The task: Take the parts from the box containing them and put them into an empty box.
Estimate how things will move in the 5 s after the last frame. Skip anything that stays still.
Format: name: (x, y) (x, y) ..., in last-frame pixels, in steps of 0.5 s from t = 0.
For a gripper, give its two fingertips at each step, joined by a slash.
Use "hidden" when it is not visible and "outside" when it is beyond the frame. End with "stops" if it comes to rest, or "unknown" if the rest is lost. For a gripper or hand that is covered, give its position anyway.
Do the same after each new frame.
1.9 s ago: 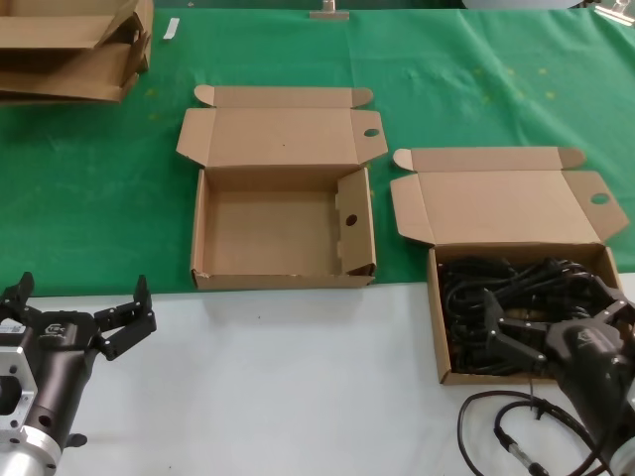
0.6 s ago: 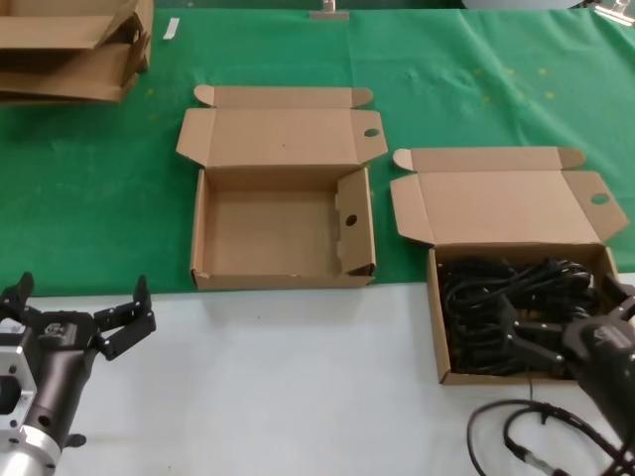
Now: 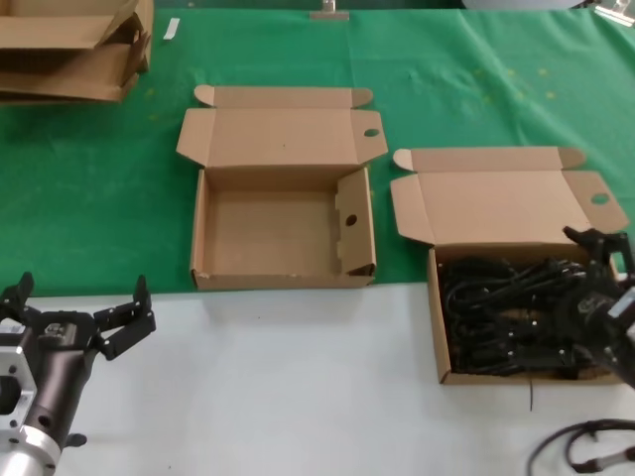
coiled black power cable: (518, 285) (518, 285) (518, 285) (518, 285) (518, 284) (517, 284) (518, 281) (524, 276) (497, 246) (383, 207) (292, 178)
robot's right gripper: (495, 305)/(571, 226) (520, 288)/(548, 196) (536, 282)/(556, 191) (540, 309)/(561, 219) (519, 287)/(537, 202) (524, 288)/(540, 216) (526, 282)/(535, 240) (533, 271)/(537, 254) (502, 238)/(507, 223) (358, 192)/(361, 177) (298, 174)/(299, 160)

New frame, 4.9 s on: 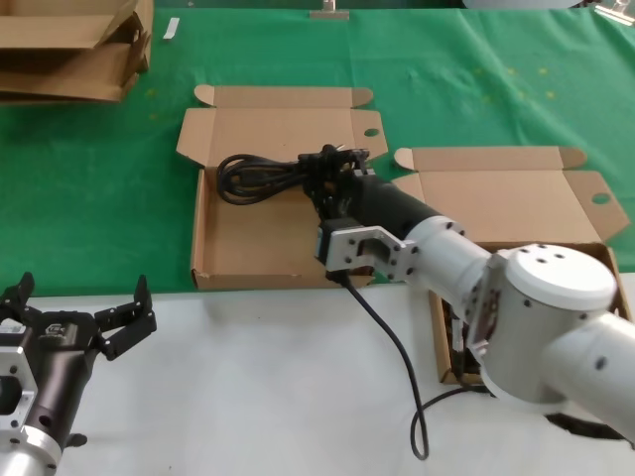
coiled black power cable: (292, 176) (291, 190) (296, 206) (293, 248) (292, 253) stops
robot's right gripper: (303, 171)/(304, 156) (298, 189)/(299, 175) (305, 200)/(308, 178) (305, 244)/(310, 194) (304, 244)/(315, 170) (306, 203)/(330, 108) (308, 198)/(343, 101) (298, 212)/(355, 123) (315, 222)/(394, 150) (362, 237)/(453, 186) (430, 265)/(527, 236)

